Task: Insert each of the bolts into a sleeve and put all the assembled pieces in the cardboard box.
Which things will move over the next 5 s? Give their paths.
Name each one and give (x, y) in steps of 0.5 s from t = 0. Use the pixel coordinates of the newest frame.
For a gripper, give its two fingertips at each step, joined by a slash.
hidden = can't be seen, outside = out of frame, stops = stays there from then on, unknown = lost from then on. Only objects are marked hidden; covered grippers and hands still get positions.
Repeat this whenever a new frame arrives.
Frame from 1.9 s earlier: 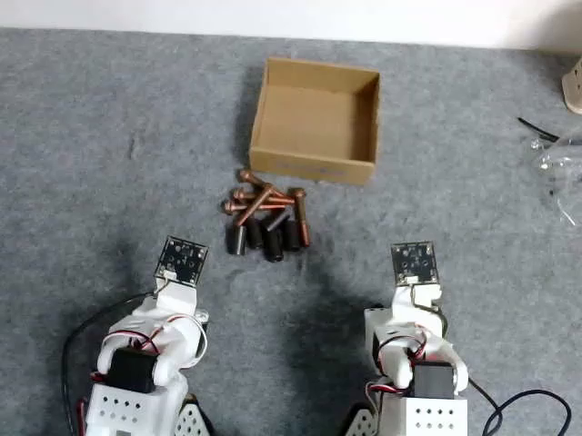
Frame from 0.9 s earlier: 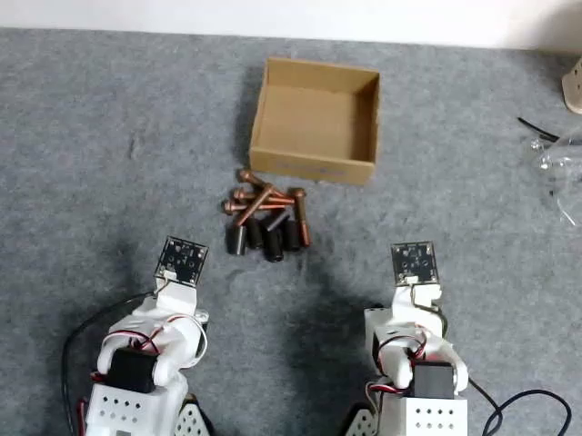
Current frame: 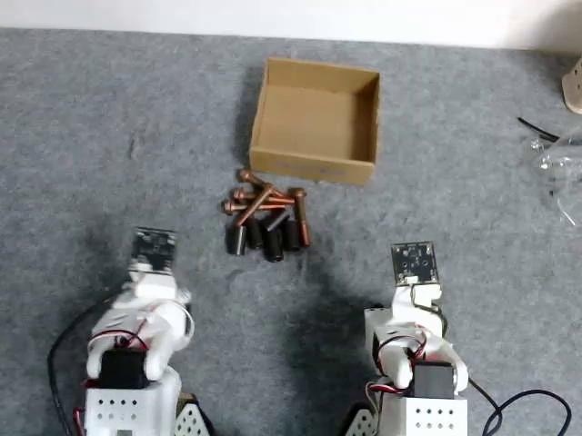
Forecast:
left gripper: (155, 290)/(162, 291) (92, 202)/(97, 202) (127, 198)/(134, 200) (175, 217)/(183, 220) (180, 231)/(188, 233) (169, 234)/(178, 236) (167, 237)/(176, 239) (144, 233)/(153, 233) (143, 232)/(152, 232) (140, 232)/(149, 232) (137, 232)/(147, 232)
right gripper: (375, 306)/(381, 305) (375, 306)/(381, 305) (363, 308)/(369, 307) (377, 300)/(384, 299) (395, 291)/(403, 291) (387, 281)/(396, 280) (338, 243)/(352, 240) (266, 237)/(286, 229) (242, 243)/(263, 234) (249, 245)/(270, 237) (256, 247)/(276, 240)

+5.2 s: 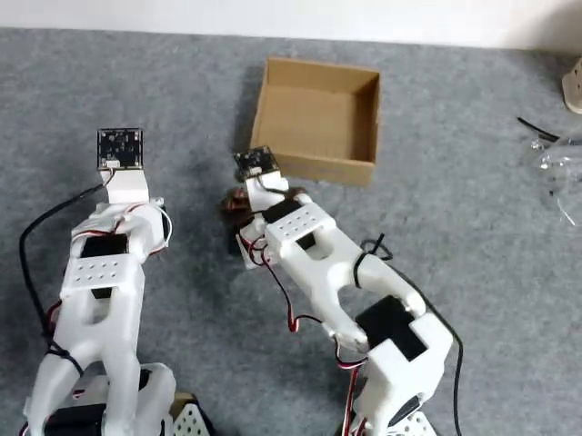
black sleeve: hidden hidden hidden hidden (337, 242) (363, 255) (367, 252) (366, 247) stops
left gripper: (136, 232)/(145, 232) (136, 232)/(145, 232) (136, 232)/(145, 232) (136, 230)/(145, 230) (141, 230)/(150, 230) (157, 236)/(166, 237) (193, 236)/(206, 241) (225, 222)/(242, 232) (246, 203)/(264, 215) (253, 196)/(270, 208) (252, 192)/(269, 203)
right gripper: (258, 248)/(279, 242) (263, 247)/(281, 241) (267, 245)/(284, 241) (292, 233)/(308, 229) (329, 243)/(345, 240) (354, 256)/(372, 256) (357, 252)/(377, 253) (356, 247)/(376, 248) stops

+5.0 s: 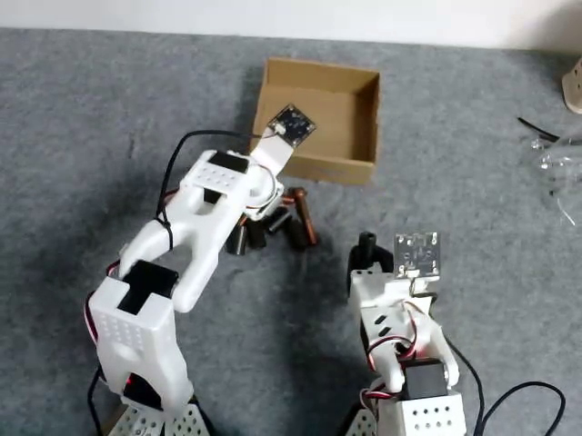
black sleeve: (366, 247) (366, 247) (366, 247) (366, 247) (366, 247) (366, 247) (360, 230) (321, 240) (314, 243) (310, 247) (308, 248)
copper bolt: (255, 203) hidden hidden hidden hidden (212, 210) (214, 202) (217, 174) (266, 203) (282, 213) (278, 211)
left gripper: (252, 192)/(269, 203) (254, 193)/(267, 202) (252, 194)/(262, 201) (236, 196)/(246, 203) (221, 196)/(236, 203) (207, 195)/(226, 203) (207, 191)/(227, 199) (206, 169)/(228, 176) (250, 195)/(273, 197) (261, 203)/(284, 203) (255, 201)/(279, 199)
right gripper: (356, 247)/(376, 248) (356, 247)/(376, 248) (356, 247)/(376, 248) (356, 247)/(376, 248) (356, 247)/(376, 248) (356, 247)/(376, 248) (350, 230)/(370, 230) (310, 240)/(330, 235) (303, 243)/(322, 238) (299, 247)/(318, 239) (298, 248)/(317, 239)

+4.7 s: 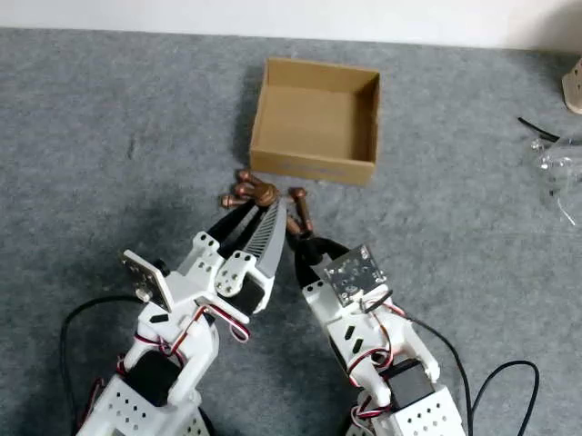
copper bolt: (278, 210) (278, 212) (277, 215) (283, 212) (290, 209) (294, 207) (285, 209) (288, 216) (291, 224) (293, 229) (296, 235)
left gripper: (256, 200)/(279, 199) (255, 202)/(279, 200) (255, 204)/(278, 201) (261, 201)/(284, 198) (270, 197)/(291, 195) (275, 194)/(295, 193) (266, 199)/(285, 195) (269, 206)/(289, 202) (272, 212)/(293, 209) (273, 216)/(295, 214) (275, 219)/(297, 219)
right gripper: (298, 248)/(317, 239) (298, 248)/(317, 239) (297, 249)/(317, 239) (298, 249)/(318, 239) (298, 249)/(318, 240) (298, 249)/(318, 240) (298, 249)/(317, 240) (298, 250)/(317, 241) (297, 250)/(316, 240) (294, 244)/(313, 234) (291, 239)/(311, 228)

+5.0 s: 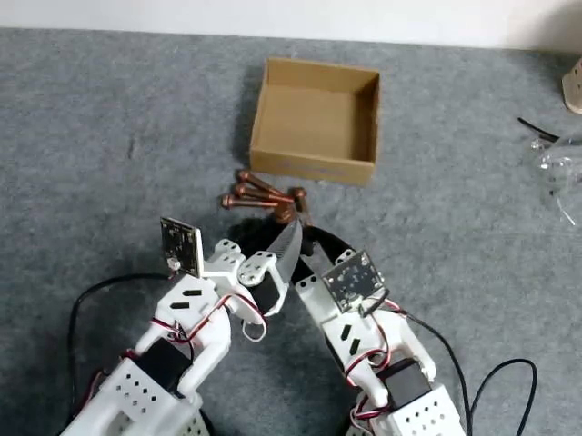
black sleeve: (304, 241) (305, 240) (306, 239) (310, 236) (328, 232) (338, 244) (338, 216) (324, 137) hidden hidden hidden
copper bolt: (296, 235) (300, 237) (304, 238) (311, 237) (329, 233) (340, 244) (340, 216) (325, 137) hidden hidden hidden
left gripper: (275, 219)/(297, 219) (248, 209)/(274, 207) (221, 198)/(250, 194) (186, 194)/(216, 191) (137, 211)/(159, 219) (159, 212)/(176, 220) (159, 206)/(175, 214) (159, 205)/(175, 213) stops
right gripper: (291, 239)/(311, 228) (291, 237)/(312, 227) (290, 235)/(312, 226) (295, 232)/(317, 224) (316, 230)/(336, 220) (326, 241)/(346, 233) (328, 217)/(348, 210) (316, 141)/(334, 134) (317, 116)/(334, 110) (333, 134)/(351, 129) (340, 134)/(361, 129)

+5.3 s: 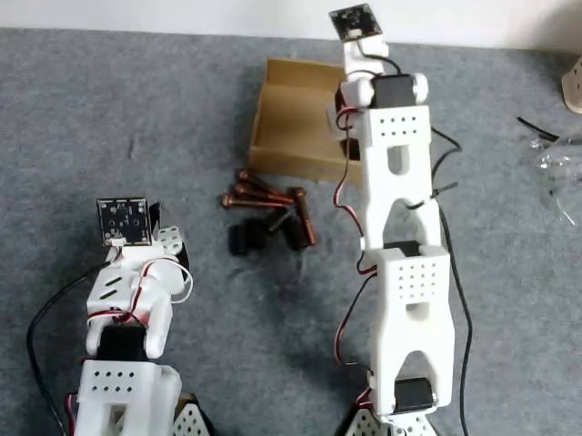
right gripper: (340, 125)/(365, 120) (317, 113)/(342, 105) (268, 198)/(291, 186) (266, 233)/(288, 221) (266, 243)/(287, 233) (274, 237)/(294, 226) (280, 231)/(300, 221) (282, 229)/(302, 219) (279, 225)/(299, 215) (275, 216)/(295, 206) (275, 218)/(295, 208)

